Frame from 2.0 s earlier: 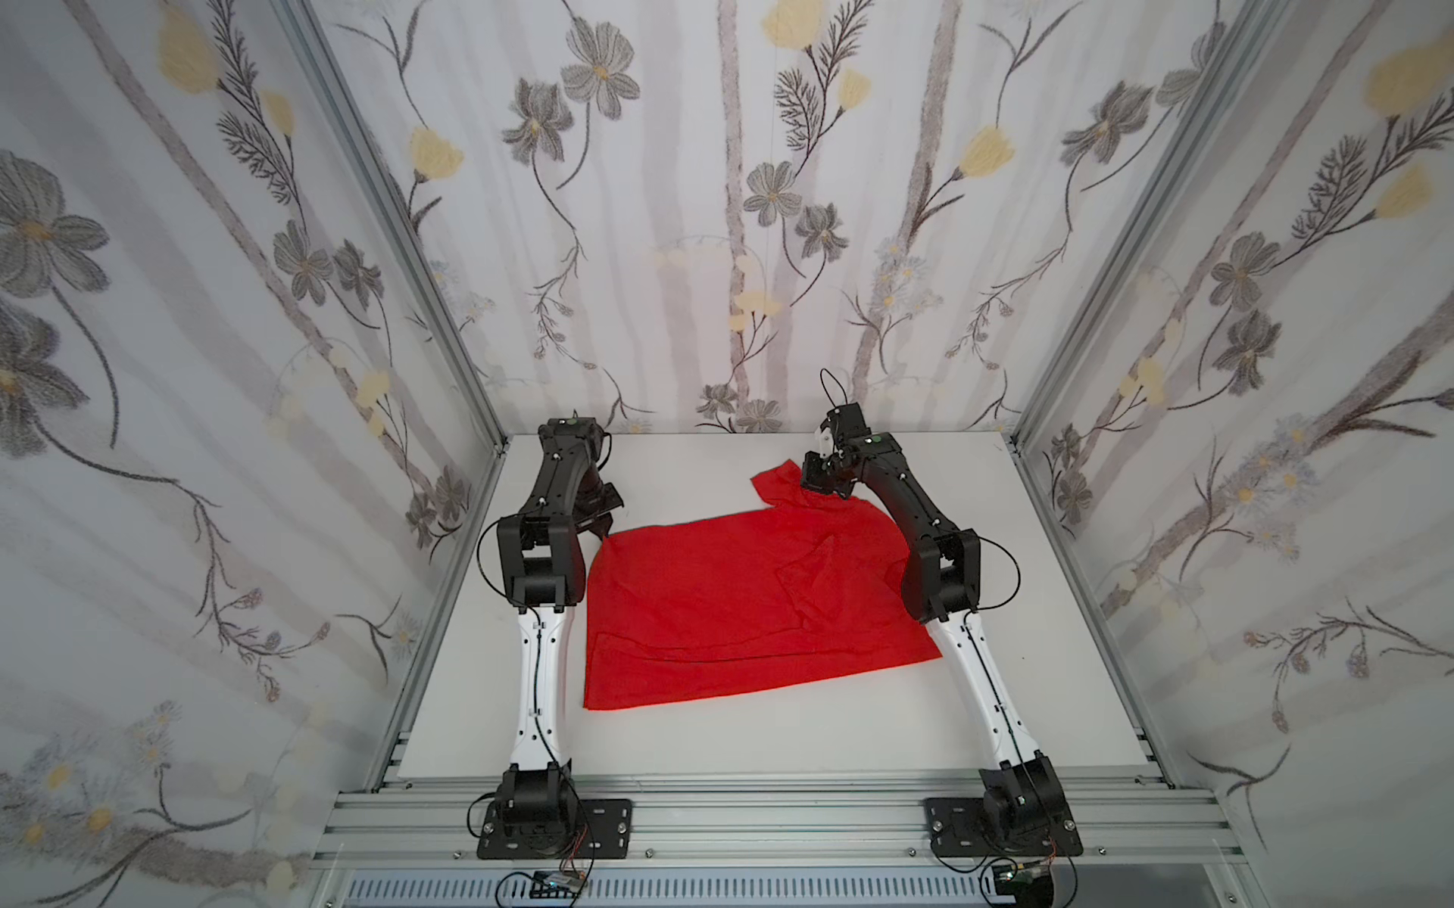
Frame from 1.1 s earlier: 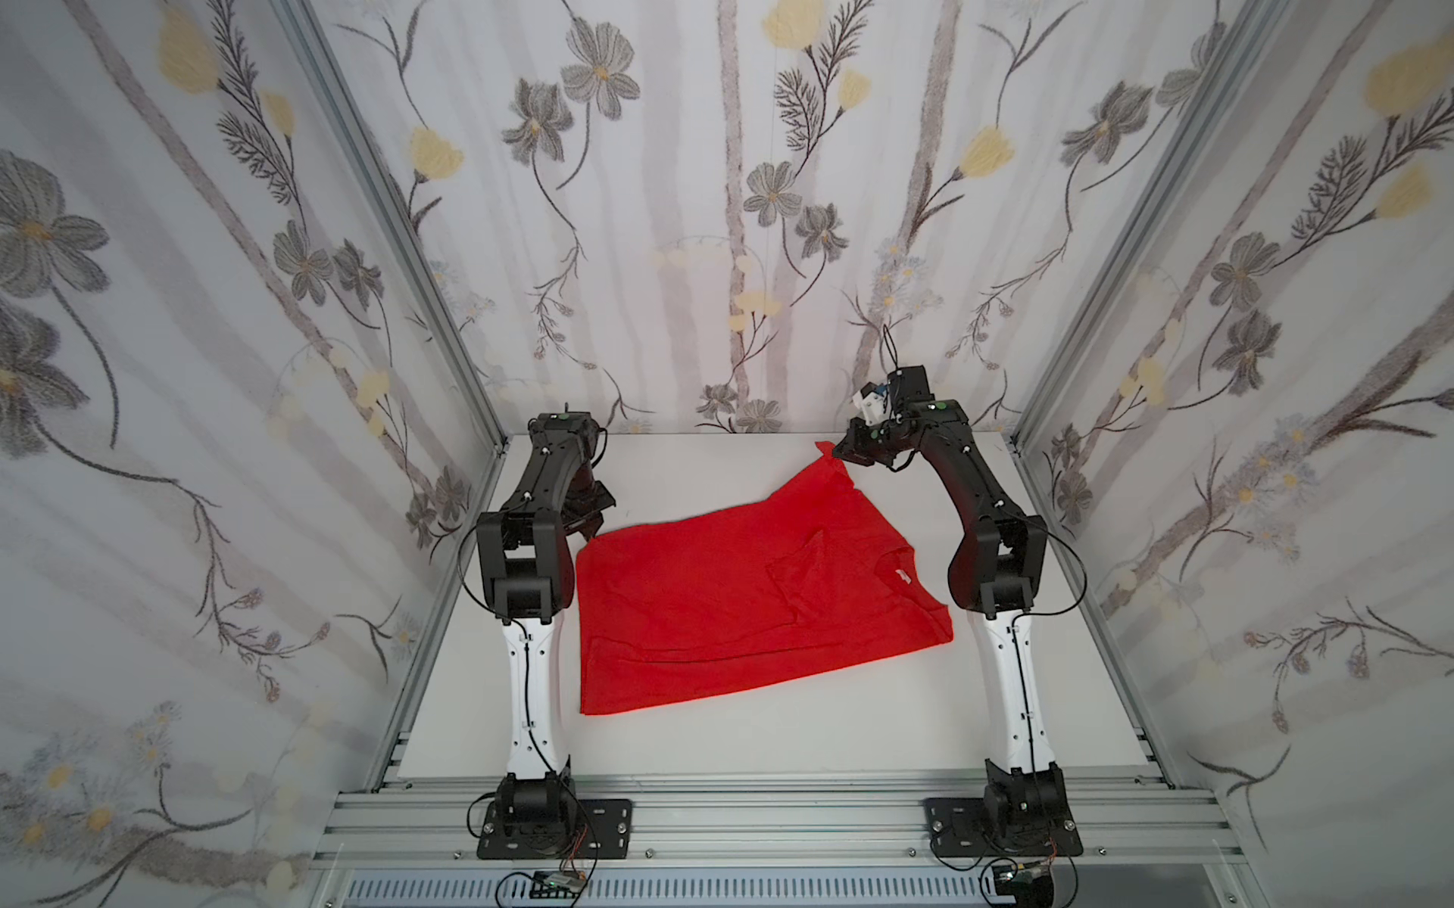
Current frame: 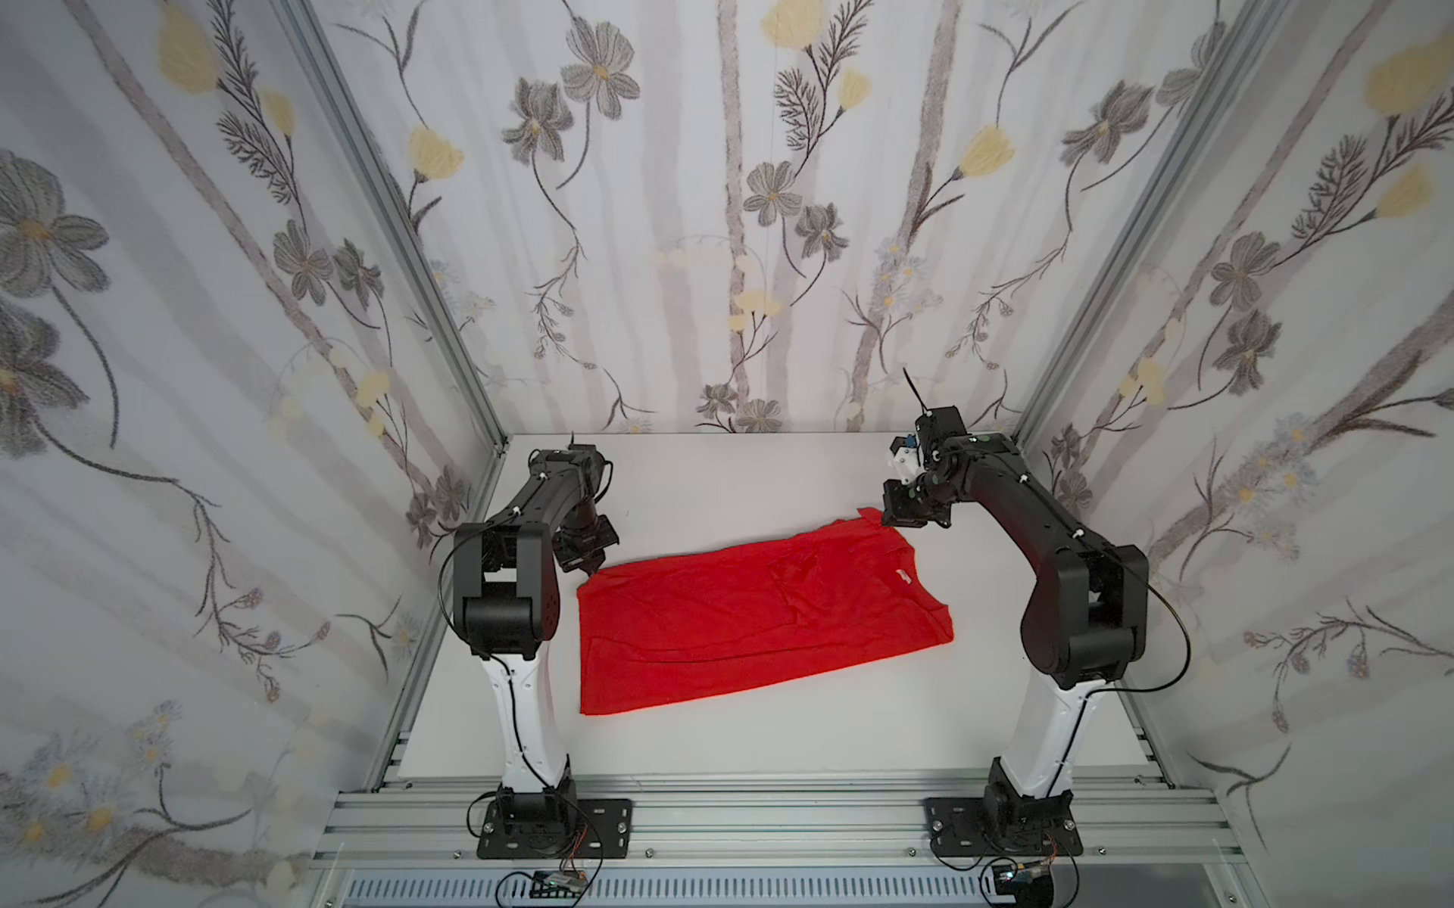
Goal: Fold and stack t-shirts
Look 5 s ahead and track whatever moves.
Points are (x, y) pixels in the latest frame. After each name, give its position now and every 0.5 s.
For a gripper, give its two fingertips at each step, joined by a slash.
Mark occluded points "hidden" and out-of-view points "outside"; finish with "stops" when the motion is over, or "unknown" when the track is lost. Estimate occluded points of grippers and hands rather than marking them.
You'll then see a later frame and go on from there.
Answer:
robot's left gripper: (590, 573)/(591, 572) (585, 577)/(586, 577) (600, 597)/(601, 597) (590, 582)/(591, 581) (600, 617)/(601, 616) (578, 629)/(615, 614) (648, 584)/(658, 580) (640, 623)/(650, 620) (641, 622)/(650, 619) (639, 622)/(648, 618) (636, 603)/(646, 599)
robot's right gripper: (884, 521)/(885, 521) (895, 552)/(896, 552) (900, 575)/(901, 575) (907, 560)/(908, 560) (907, 589)/(908, 589) (907, 594)/(942, 597) (846, 539)/(865, 542) (849, 572)/(864, 574) (849, 581)/(862, 583) (852, 575)/(854, 575) (858, 620)/(859, 620)

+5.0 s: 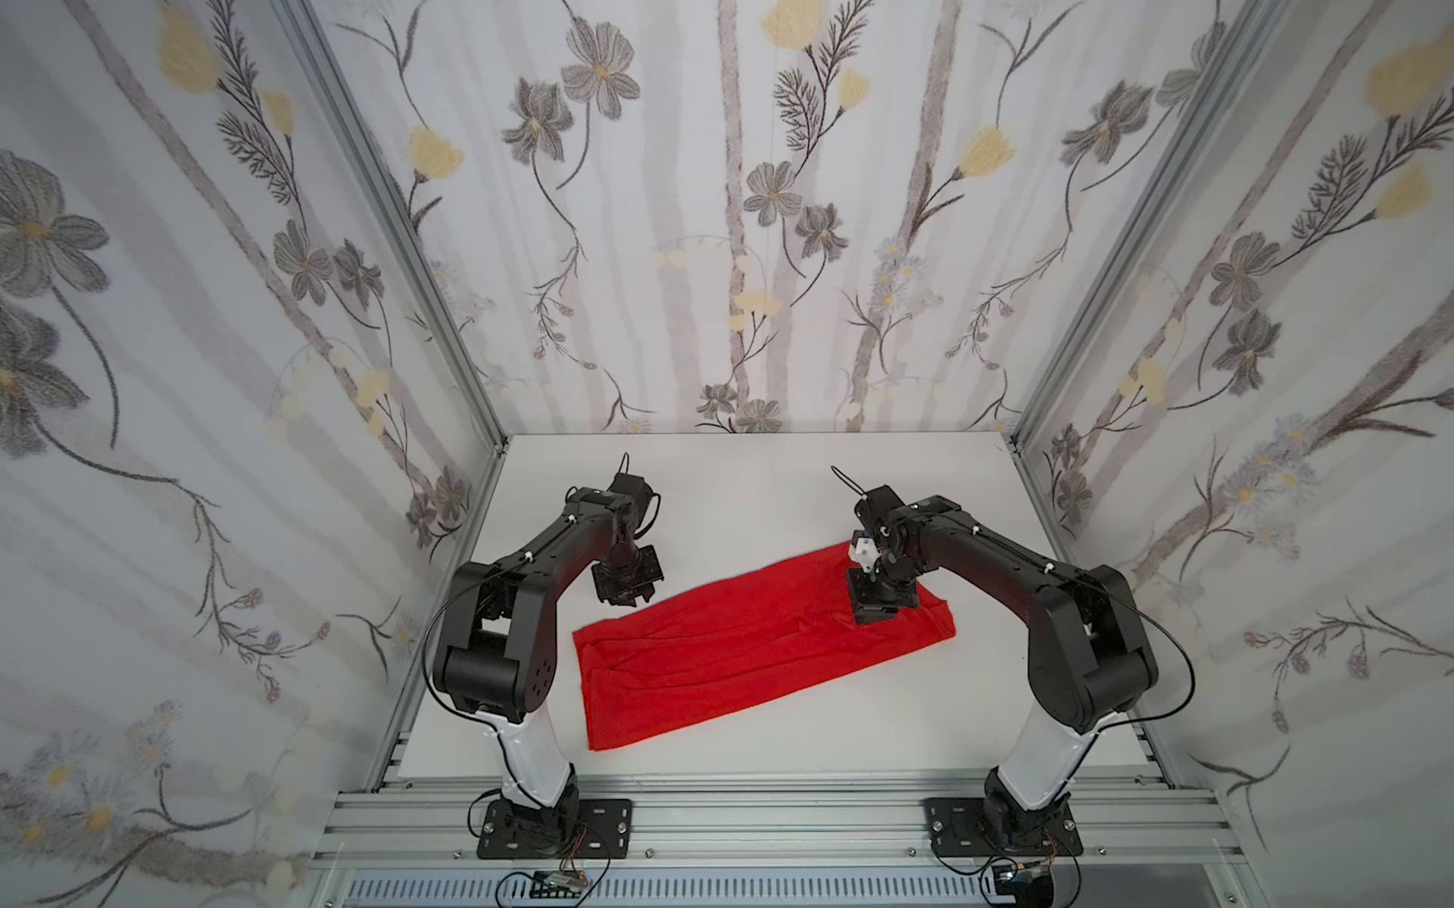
robot's left gripper: (636, 603)/(646, 599) (637, 626)/(649, 621) (640, 637)/(652, 633) (642, 635)/(653, 632) (640, 637)/(651, 634) (641, 632)/(652, 629) (640, 633)/(652, 630) (639, 622)/(650, 619) (631, 627)/(643, 625) (564, 650)/(601, 638) (580, 657)/(597, 641)
robot's right gripper: (858, 621)/(859, 621) (840, 647)/(868, 647) (883, 619)/(912, 629) (880, 607)/(903, 612) (880, 606)/(903, 610) (884, 606)/(898, 609) (891, 600)/(892, 600) (890, 580)/(892, 580) (891, 594)/(892, 595) (878, 570)/(908, 575) (778, 584)/(801, 583)

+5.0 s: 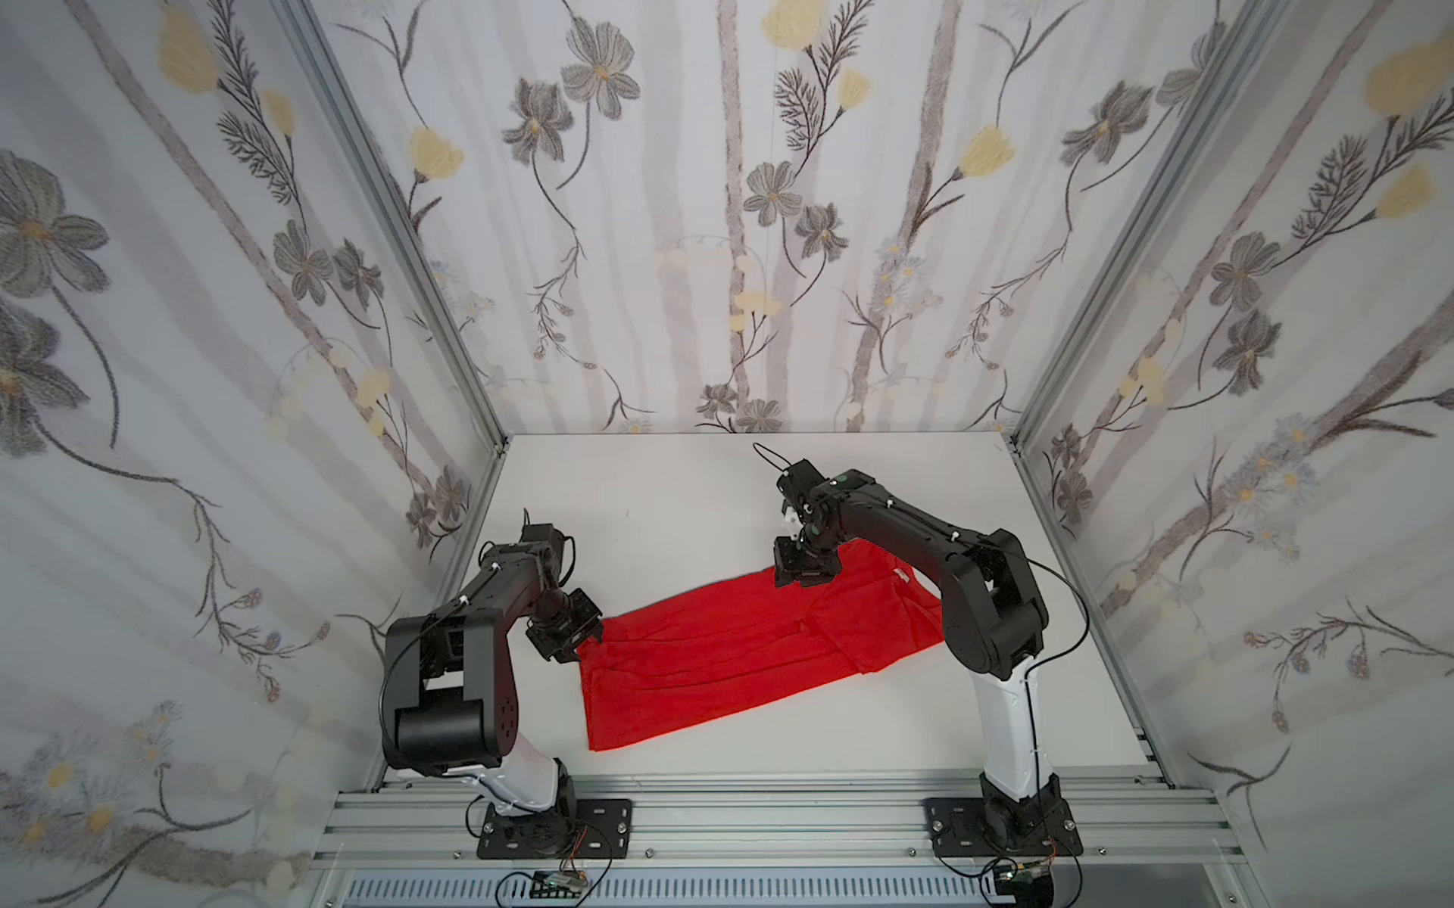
red t-shirt: (759, 638) (759, 638) (759, 638) (761, 640) (791, 656) (791, 656) (750, 651) (736, 633) (770, 592) stops
robot's left gripper: (580, 657)/(597, 641) (585, 656)/(613, 628) (595, 660)/(596, 659) (553, 671)/(581, 655) (602, 634)/(627, 623) (664, 628)/(686, 621) (631, 675)/(654, 669) (671, 701)/(697, 690) (718, 649)/(742, 639) (685, 648)/(716, 638) (677, 696)/(704, 687)
robot's right gripper: (778, 584)/(801, 583) (785, 602)/(807, 602) (795, 606)/(810, 606) (796, 610)/(811, 611) (826, 615)/(845, 616) (878, 659)/(900, 662) (838, 607)/(858, 610) (765, 520)/(784, 528) (779, 482)/(801, 491) (821, 517)/(850, 522) (848, 687)/(880, 694)

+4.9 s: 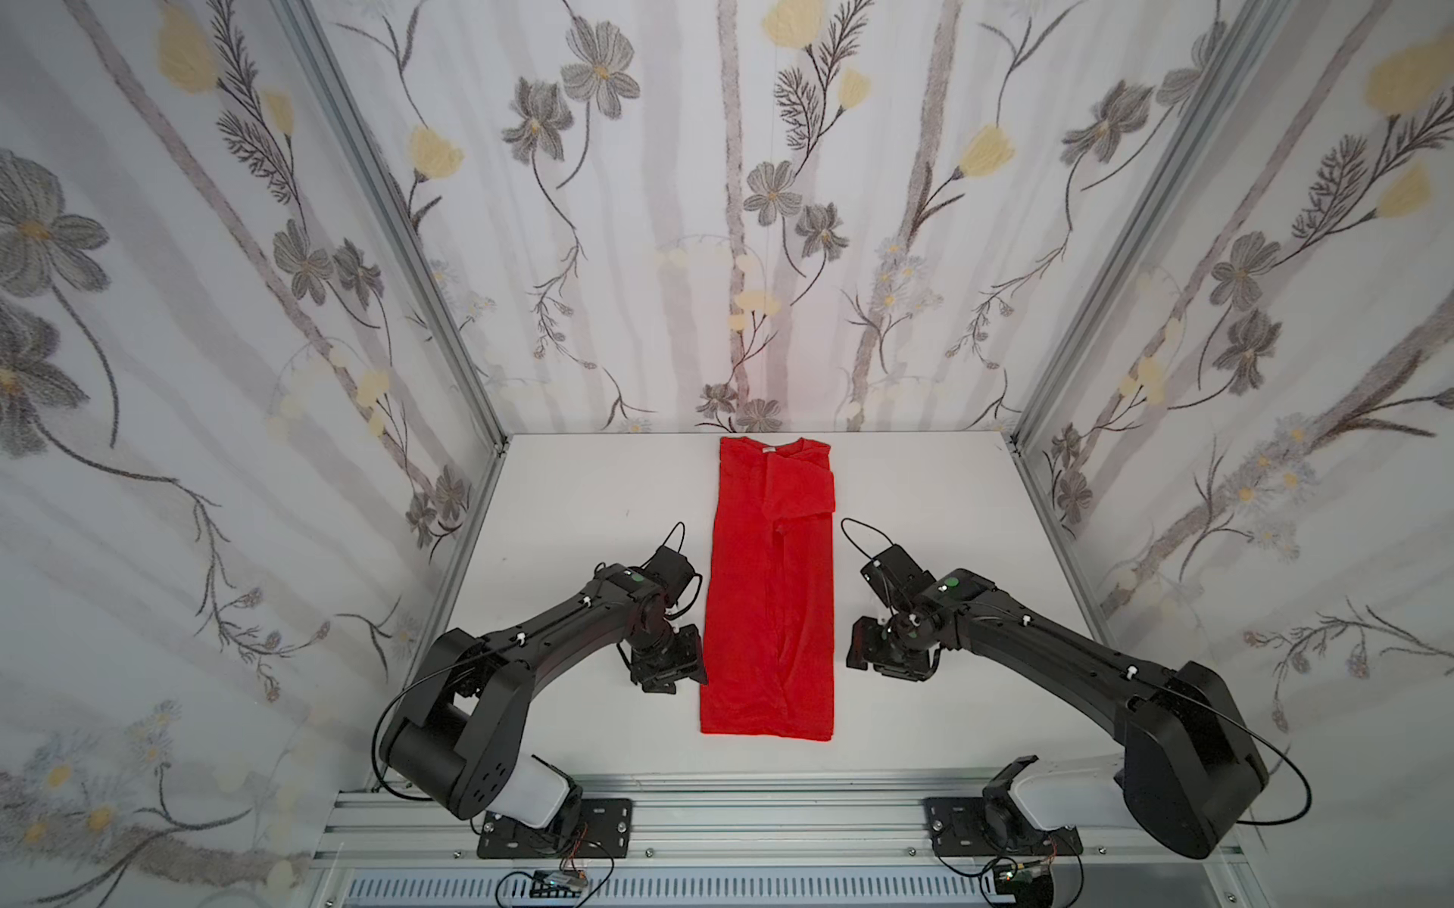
red t-shirt: (770, 592) (770, 592) (770, 592) (770, 592) (773, 597) (777, 602) (777, 602) (778, 603) (779, 584) (776, 552) (772, 538)
robot's left gripper: (677, 689)/(705, 680) (682, 710)/(709, 704) (689, 714)/(714, 710) (698, 718)/(719, 716) (682, 717)/(684, 717) (686, 717)/(723, 712) (696, 732)/(716, 732) (715, 742)/(717, 742) (733, 681)/(735, 681) (722, 588)/(723, 588) (728, 529)/(729, 529)
robot's right gripper: (847, 665)/(879, 672) (829, 710)/(859, 718) (822, 718)/(844, 723) (827, 727)/(830, 728) (836, 732)/(837, 733) (841, 736)/(842, 736) (841, 736)/(842, 736) (841, 736)/(843, 737) (833, 715)/(834, 715) (840, 611)/(842, 611) (822, 552)/(823, 553)

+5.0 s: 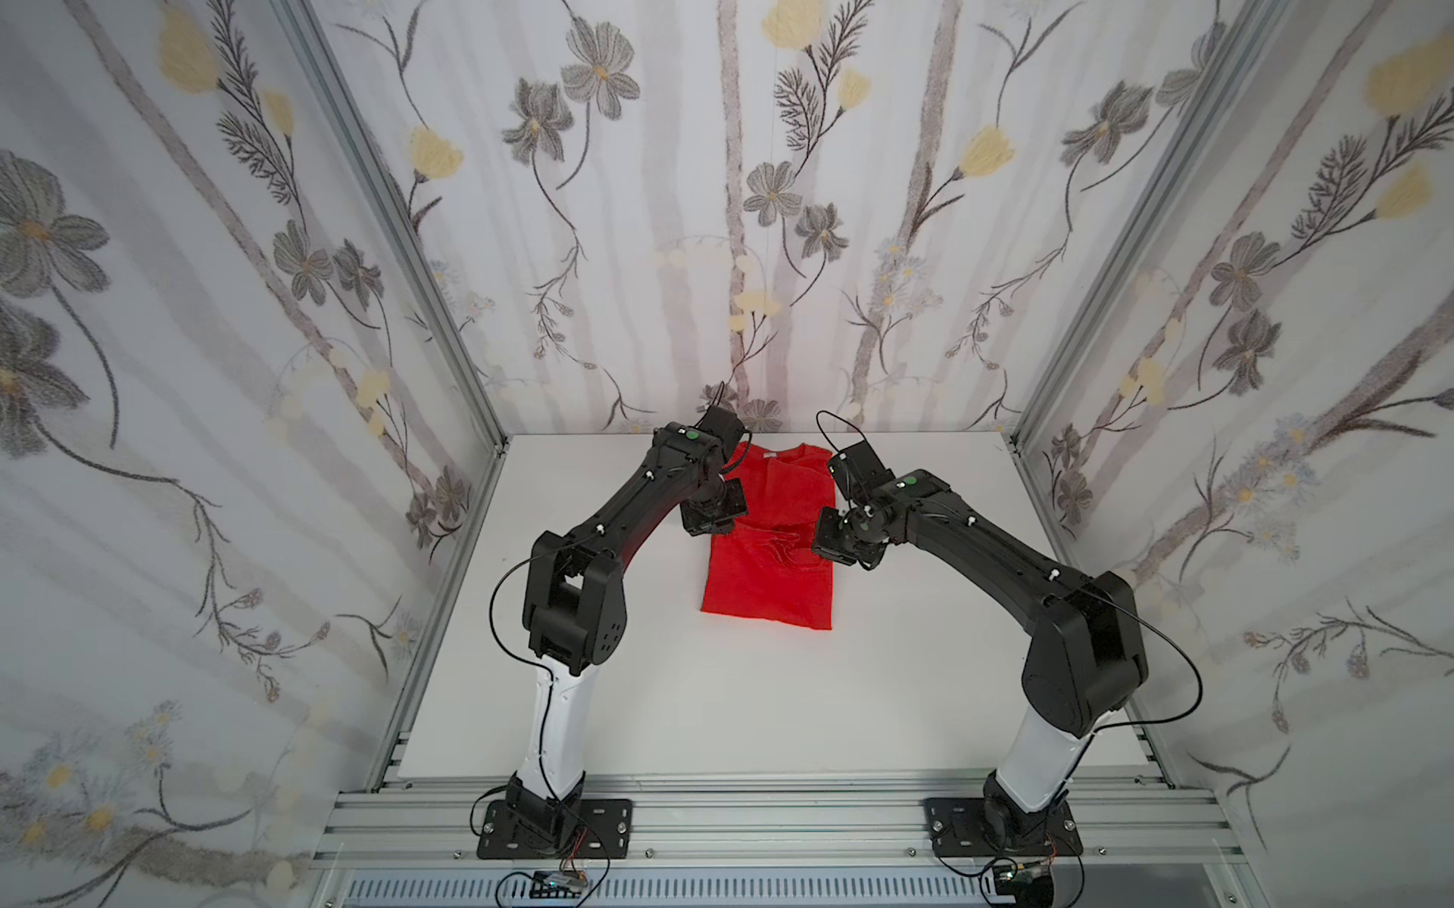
red t-shirt: (772, 538) (771, 535) (770, 533) (770, 533) (770, 536) (768, 560) (771, 577) stops
robot's left gripper: (728, 529)/(729, 529) (728, 528)/(728, 528) (707, 537)/(738, 525) (718, 534)/(744, 524) (734, 581)/(756, 572) (731, 619)/(752, 610) (723, 628)/(751, 620) (698, 655)/(737, 640) (687, 665)/(716, 641) (685, 671)/(710, 654) (685, 675)/(707, 661)
robot's right gripper: (822, 552)/(823, 553) (814, 539)/(815, 539) (802, 534)/(821, 543) (791, 508)/(804, 512) (800, 582)/(803, 583) (811, 619)/(813, 620) (834, 633)/(847, 636) (838, 687)/(868, 702) (806, 675)/(827, 691) (809, 675)/(820, 684) (814, 678)/(816, 680)

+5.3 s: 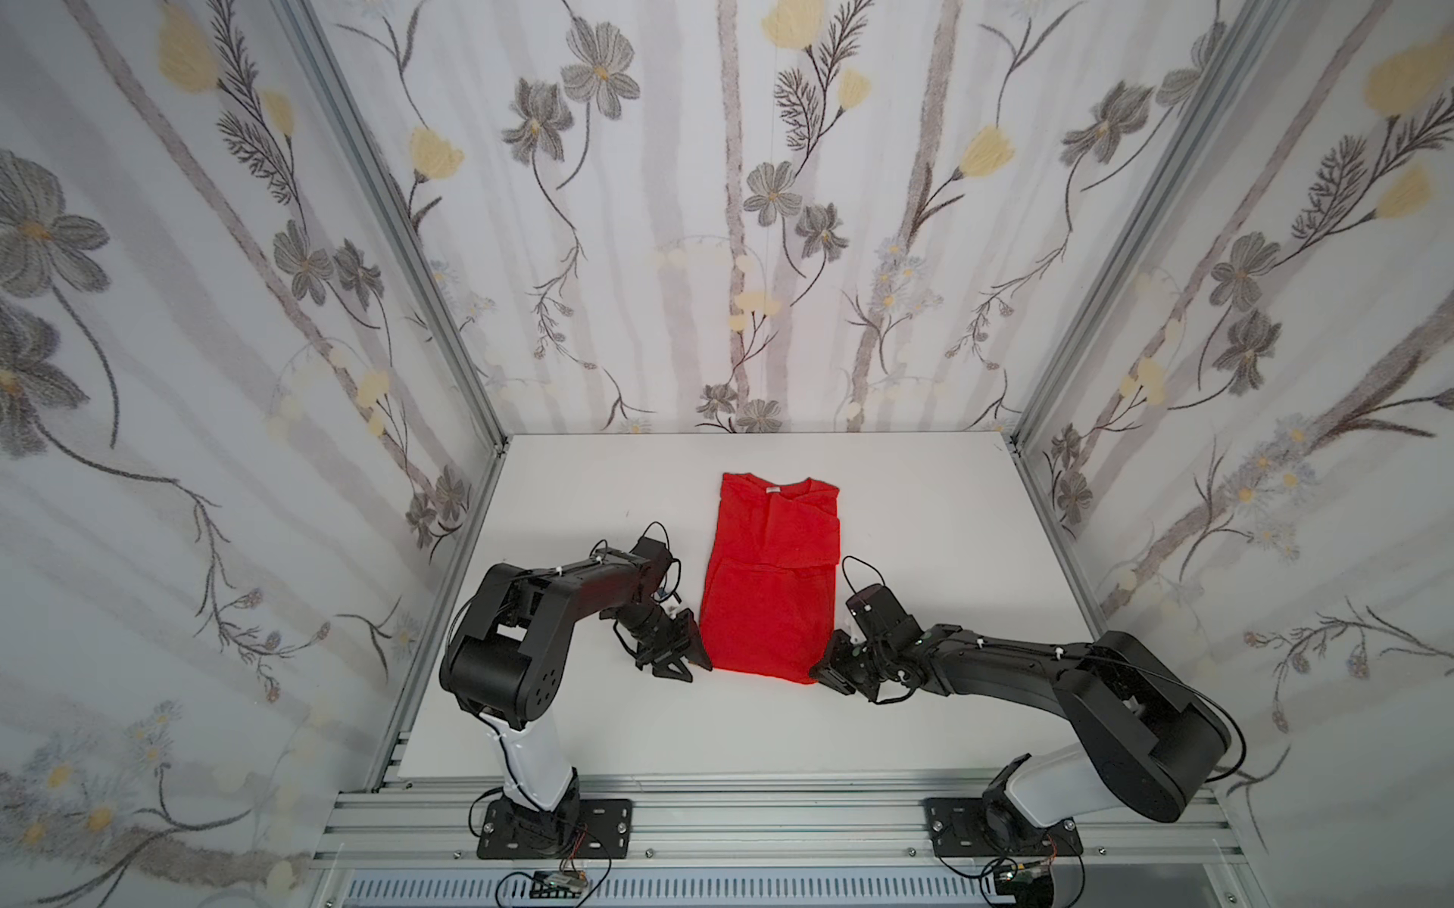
robot's left gripper: (690, 680)/(708, 669) (682, 678)/(702, 667) (689, 680)/(708, 670) (694, 681)/(715, 670) (686, 661)/(717, 649) (686, 661)/(715, 653) (688, 662)/(714, 655) (688, 662)/(714, 657) (702, 671)/(714, 669) (715, 649)/(716, 649) (727, 600)/(728, 600)
robot's right gripper: (814, 678)/(816, 679) (817, 679)/(819, 680) (818, 679)/(819, 680) (816, 680)/(818, 681) (821, 681)/(823, 682) (820, 681)/(822, 682) (821, 680)/(823, 681) (822, 679)/(824, 680) (824, 679)/(826, 680) (832, 675)/(833, 676) (847, 642)/(849, 643)

